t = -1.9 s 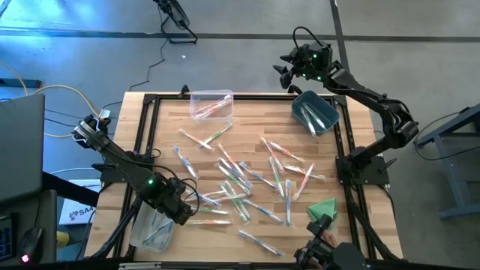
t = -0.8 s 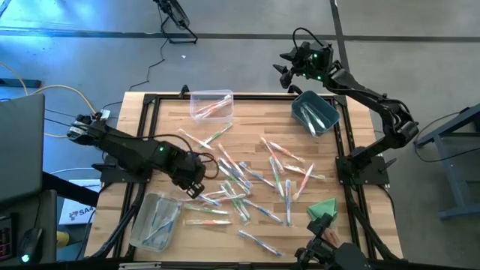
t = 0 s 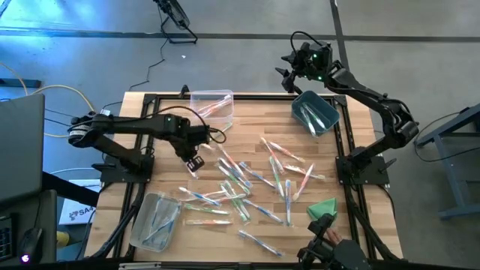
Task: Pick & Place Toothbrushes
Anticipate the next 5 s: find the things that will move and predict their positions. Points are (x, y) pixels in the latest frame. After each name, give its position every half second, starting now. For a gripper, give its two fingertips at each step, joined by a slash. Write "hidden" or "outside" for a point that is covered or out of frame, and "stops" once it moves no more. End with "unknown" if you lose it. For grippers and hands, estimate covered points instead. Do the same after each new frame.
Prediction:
robot's left gripper: (191, 157)/(191, 157) (193, 144)/(193, 144) (189, 134)/(189, 134) (192, 133)/(192, 133) (197, 130)/(197, 130) (194, 132)/(194, 132) (205, 123)/(205, 123) (214, 112)/(214, 112) (207, 104)/(207, 104) (208, 113)/(208, 113) (204, 119)/(204, 119)
robot's right gripper: (276, 69)/(281, 59) (280, 69)/(286, 60) (280, 70)/(286, 61) (280, 70)/(286, 61) (280, 70)/(286, 61) (280, 72)/(287, 64) (279, 67)/(285, 60) (275, 70)/(277, 66) (276, 71)/(276, 70) stops

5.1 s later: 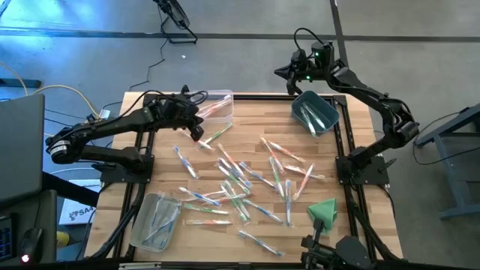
wrapped orange toothbrush: (197, 140) (197, 140) (197, 140) (197, 140) (197, 140) (197, 140) (197, 139) (198, 139) (198, 138) (207, 110) (214, 89)
robot's left gripper: (203, 120)/(203, 120) (202, 121)/(204, 125) (198, 129)/(200, 135) (194, 132)/(194, 138) (195, 136)/(195, 142) (195, 137)/(194, 143) (195, 139)/(195, 144) (194, 143)/(194, 145) (195, 139)/(195, 139) (204, 113)/(204, 114) (214, 89)/(215, 90)

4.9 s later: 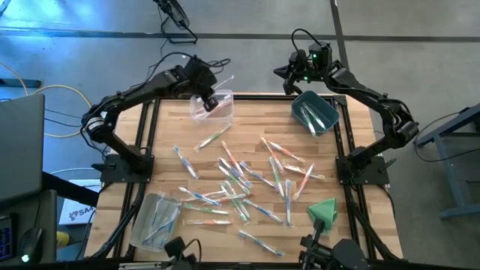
wrapped orange toothbrush: (215, 89) (213, 92) (210, 95) (209, 98) (209, 101) (209, 102) stops
robot's left gripper: (214, 92)/(214, 92) (213, 94)/(214, 95) (209, 96)/(210, 96) (208, 99)/(209, 99) (209, 103)/(209, 104) (209, 104)/(210, 104) (208, 102)/(211, 106) (208, 102)/(212, 106) (208, 102)/(212, 106) (214, 99)/(218, 102) (212, 103)/(216, 107)

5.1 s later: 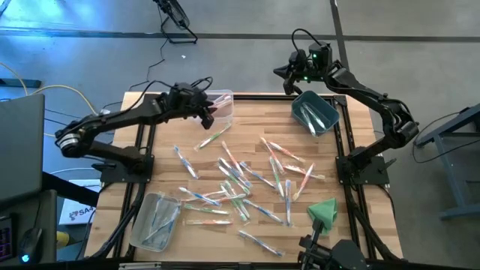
wrapped orange toothbrush: (233, 159) (233, 159) (233, 159) (233, 159) (233, 159) (233, 159) (233, 159) (233, 159) (234, 161) (236, 166) (238, 170)
robot's left gripper: (214, 104)/(217, 109) (216, 107)/(219, 111) (216, 107)/(220, 109) (215, 109)/(219, 112) (206, 124)/(209, 127) (203, 134)/(207, 138) (202, 142)/(206, 145) (202, 141)/(206, 145) (202, 145)/(206, 148) (204, 149)/(205, 150) (208, 152)/(208, 152)

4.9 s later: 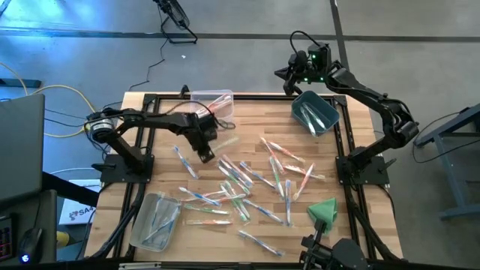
wrapped green toothbrush: (220, 146) (222, 119) (224, 91) (221, 64) (220, 59) (220, 59) (224, 63) (238, 75) (243, 80) stops
robot's left gripper: (208, 154)/(208, 155) (209, 138)/(209, 138) (216, 112)/(216, 112) (220, 77)/(220, 78) (219, 77)/(219, 77) (219, 77)/(219, 77) (223, 82)/(224, 82) (235, 90)/(235, 90) (240, 97)/(240, 98) (239, 98)/(239, 99) (236, 94)/(238, 96)
robot's right gripper: (275, 73)/(275, 73) (278, 70)/(278, 70) (279, 69)/(279, 68) (278, 67)/(278, 67) (274, 69)/(274, 69) (262, 69)/(262, 69) (252, 73)/(255, 68) (243, 79)/(245, 73) (241, 82)/(243, 76) stops

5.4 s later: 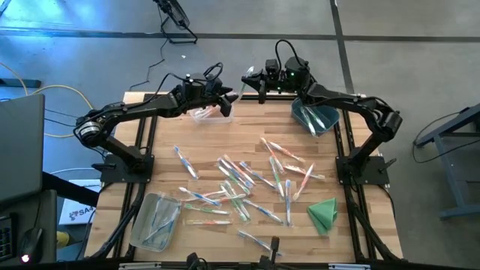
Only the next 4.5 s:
wrapped green toothbrush: (244, 83) (273, 91) (303, 98) (317, 104) (320, 108) (319, 110) (318, 112) stops
robot's left gripper: (233, 90)/(238, 96) (220, 82)/(226, 89) (212, 78)/(219, 84) stops
robot's right gripper: (243, 78)/(243, 77) (264, 65)/(265, 65) (302, 82)/(302, 82) (315, 89)/(316, 89) (315, 98)/(316, 98) (314, 100)/(315, 99) (312, 101)/(314, 100) (302, 85)/(304, 84) (295, 78)/(296, 77) (296, 76)/(298, 75)

